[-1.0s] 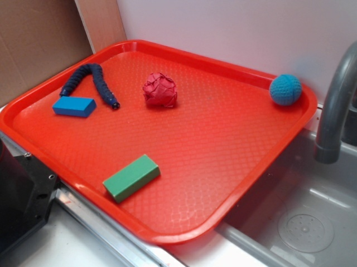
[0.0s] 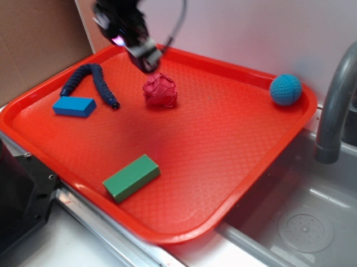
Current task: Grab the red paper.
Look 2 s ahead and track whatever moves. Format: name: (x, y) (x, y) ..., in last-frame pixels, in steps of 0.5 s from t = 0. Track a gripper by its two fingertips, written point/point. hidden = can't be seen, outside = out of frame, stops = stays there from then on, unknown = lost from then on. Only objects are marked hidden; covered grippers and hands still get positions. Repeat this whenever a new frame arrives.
crumpled red paper: (160, 91) (160, 91) (168, 88) (106, 34) (69, 2)
black robot gripper: (150, 70)/(113, 41) (170, 108)/(137, 81) (181, 111)/(152, 87) (127, 51)/(89, 36) (94, 15)/(51, 5)

